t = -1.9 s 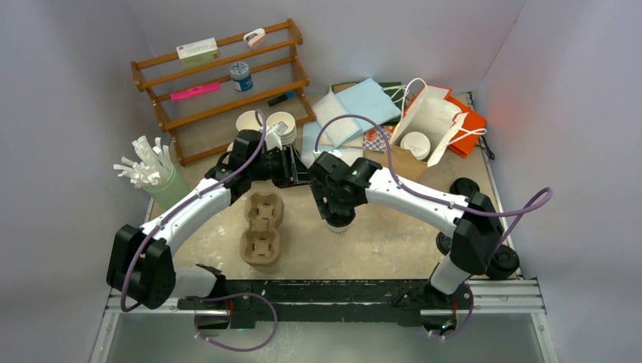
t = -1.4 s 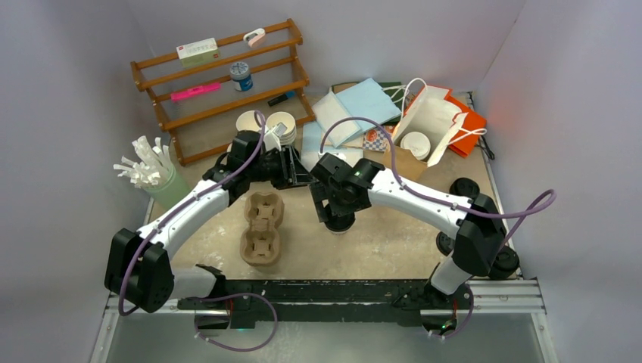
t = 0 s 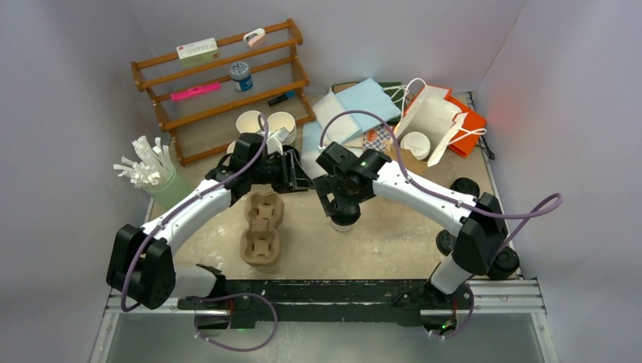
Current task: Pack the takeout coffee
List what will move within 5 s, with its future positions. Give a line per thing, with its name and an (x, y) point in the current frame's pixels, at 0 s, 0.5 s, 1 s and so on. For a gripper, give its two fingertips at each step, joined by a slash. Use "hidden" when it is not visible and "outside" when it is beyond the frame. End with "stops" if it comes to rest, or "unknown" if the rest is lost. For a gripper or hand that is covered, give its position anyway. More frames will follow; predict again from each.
brown paper bag with white handles: (420, 136) (420, 136) (420, 136) (420, 136) (420, 136) (420, 140) (418, 144) (417, 148) (402, 161) (376, 196) (366, 209)
white cup with black lid: (343, 217) (343, 217) (343, 217) (343, 217) (340, 208) hidden hidden hidden hidden hidden (382, 170)
cup with white lid: (414, 147) (414, 147) (414, 147) (414, 147) (414, 147) hidden hidden hidden (405, 163) (379, 189) (366, 203)
robot's left gripper: (308, 188)/(315, 185) (309, 189)/(316, 186) (309, 189)/(315, 187) (308, 189)/(315, 186) (309, 187)/(316, 185) (313, 160)/(320, 159) (368, 123)/(376, 126) (403, 122)/(414, 128) (391, 133)/(393, 133) (359, 162)/(361, 162) (345, 184)/(347, 185)
robot's right gripper: (331, 212)/(358, 200) (330, 213)/(357, 200) (331, 218)/(357, 204) (332, 219)/(357, 205) (330, 213)/(355, 200) (341, 174)/(373, 164) (408, 127)/(448, 130) (430, 125)/(471, 133) (411, 133)/(448, 138) (378, 146)/(412, 150) (383, 169)/(414, 169)

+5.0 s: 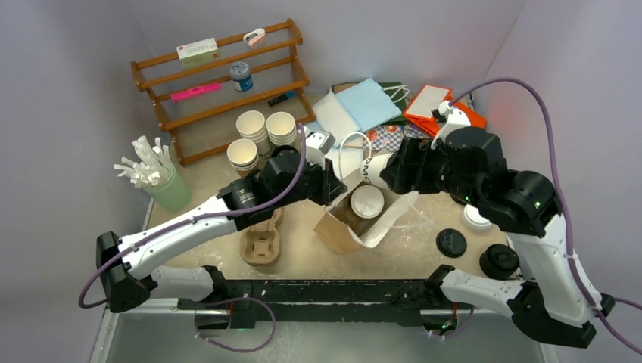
white cup with black lid: (382, 170) (370, 188) (359, 206) (353, 216) hidden hidden hidden (343, 217) hidden hidden hidden
cup with white lid: (365, 205) (373, 214) hidden hidden hidden (390, 197) (386, 197) hidden hidden (367, 196) (368, 196)
robot's left gripper: (345, 185)/(346, 186) (349, 190)/(350, 191) (353, 182)/(354, 183) (355, 181)/(356, 182) (354, 181)/(355, 182) (348, 181)/(349, 183) (340, 179)/(341, 181) (333, 176)/(334, 177) (325, 177)/(326, 179) (325, 192)/(326, 194) (326, 194)/(327, 196)
robot's right gripper: (383, 171)/(414, 170) (373, 193)/(401, 183) (359, 206)/(384, 193) (346, 223)/(372, 206) (344, 215)/(370, 200) (350, 215)/(378, 202) (340, 220)/(366, 205) (334, 225)/(359, 209) (324, 218)/(351, 204) (330, 224)/(357, 212) (330, 222)/(357, 209)

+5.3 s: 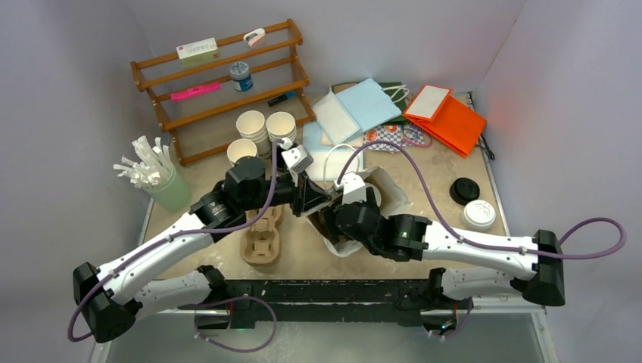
cup with white lid: (368, 198) (366, 194) (373, 190) (384, 193) hidden hidden hidden hidden hidden hidden hidden
robot's left gripper: (331, 196)/(332, 197) (333, 193)/(334, 194) (334, 182)/(335, 183) (345, 186)/(346, 187) (342, 192)/(343, 192) (338, 187)/(339, 188) (337, 187)/(337, 188) (336, 188)/(337, 188) (337, 188)/(338, 189) (339, 188)/(340, 189) (342, 190)/(343, 191)
robot's right gripper: (329, 222)/(356, 209) (328, 220)/(354, 207) (333, 218)/(359, 204) (344, 225)/(370, 210) (342, 236)/(367, 222) (337, 232)/(362, 219) (336, 233)/(360, 220) (335, 233)/(359, 221) (338, 233)/(364, 220) stops

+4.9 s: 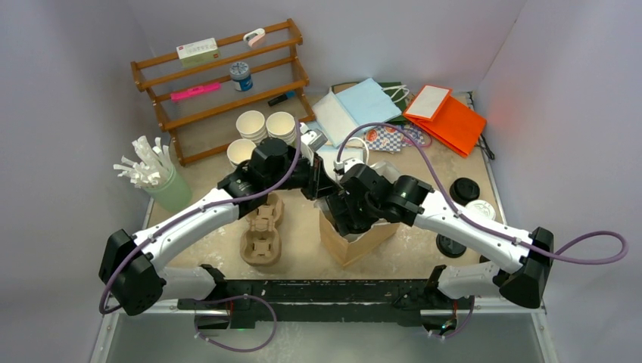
brown paper bag with white handles: (359, 215) (360, 215) (361, 215) (362, 213) (360, 203) (357, 183) (353, 163) (358, 155) stops
white cup with black lid: hidden hidden hidden (350, 212) (354, 181) (347, 195) (340, 209) (330, 243) hidden hidden hidden
cup with white lid: hidden hidden hidden hidden (373, 199) (369, 178) (364, 157) stops
robot's left gripper: (341, 190)/(342, 190) (343, 189)/(344, 190) (343, 186)/(344, 187) (343, 183)/(344, 184) (341, 169)/(343, 170) (340, 154)/(341, 155) (335, 131)/(345, 136) (307, 136)/(329, 144) (291, 215)/(307, 216) (305, 231)/(318, 232) (310, 232)/(324, 233)
robot's right gripper: (338, 227)/(366, 213) (339, 233)/(366, 219) (338, 222)/(364, 207) (339, 208)/(366, 192) (350, 169)/(382, 154) (348, 153)/(380, 136) (338, 204)/(360, 184) (325, 244)/(345, 221) (325, 246)/(345, 224) (320, 246)/(340, 225) (319, 248)/(339, 227)

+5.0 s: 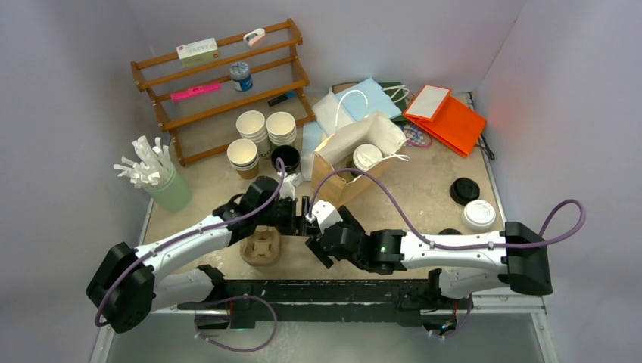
robot's left gripper: (310, 232)/(324, 233) (311, 233)/(324, 234) (310, 228)/(325, 230) (308, 222)/(325, 224) (310, 223)/(327, 227) (312, 227)/(327, 229) (318, 225)/(328, 227) (318, 221)/(333, 223) (311, 211)/(326, 212) (294, 200)/(307, 199) (277, 190)/(292, 188)
robot's right gripper: (319, 248)/(339, 227) (319, 247)/(340, 226) (318, 245)/(340, 224) (314, 237)/(335, 217) (314, 234)/(335, 212) (313, 234)/(334, 212) (310, 231)/(333, 208) (320, 230)/(346, 210) (326, 243)/(351, 222) (311, 229)/(340, 217) (318, 217)/(350, 216)

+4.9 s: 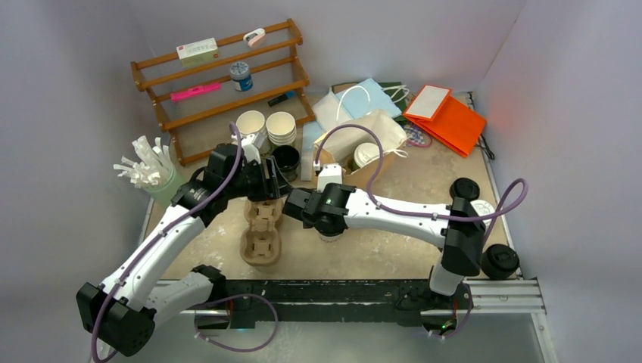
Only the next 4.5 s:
brown paper bag with white handles: (360, 154) (361, 154) (362, 154) (363, 154) (363, 154) (361, 160) (360, 164) (359, 167) stops
white cup with black lid: (330, 228) (330, 228) (330, 228) (330, 228) (316, 215) (305, 173) (342, 146) (367, 134) (362, 145) (357, 155)
robot's left gripper: (278, 190)/(293, 189) (274, 191)/(289, 191) (272, 192)/(288, 192) (272, 192)/(288, 191) (270, 189)/(287, 189) (260, 165)/(278, 164) (289, 138)/(307, 139) (329, 121)/(347, 131) (338, 123)/(349, 131) (350, 130)/(351, 131)
robot's right gripper: (317, 217)/(348, 215) (318, 216)/(348, 218) (318, 214)/(345, 218) (320, 214)/(345, 218) (308, 204)/(335, 202) (304, 169)/(332, 161) (350, 120)/(382, 116) (363, 124)/(394, 120) (361, 130)/(390, 126) (355, 144)/(382, 137)

